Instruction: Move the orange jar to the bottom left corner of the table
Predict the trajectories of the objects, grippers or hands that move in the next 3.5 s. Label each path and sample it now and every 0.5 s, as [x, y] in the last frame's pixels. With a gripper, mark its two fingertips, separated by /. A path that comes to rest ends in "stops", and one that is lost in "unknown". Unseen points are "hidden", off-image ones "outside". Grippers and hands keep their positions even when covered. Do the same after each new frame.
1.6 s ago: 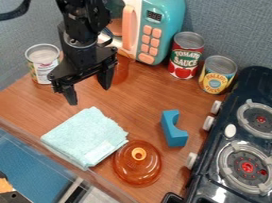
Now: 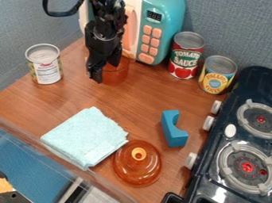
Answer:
transparent orange pot: [110, 66] [113, 67] [106, 62] [71, 61] [31, 75] [23, 94] [28, 102] [31, 102]
black robot gripper: [99, 82]/[116, 67] [102, 80]/[111, 72] [95, 75]/[98, 72] [57, 76]/[61, 73] [16, 96]/[20, 92] [9, 115]/[13, 112] [17, 123]/[22, 117] [22, 126]/[29, 114]

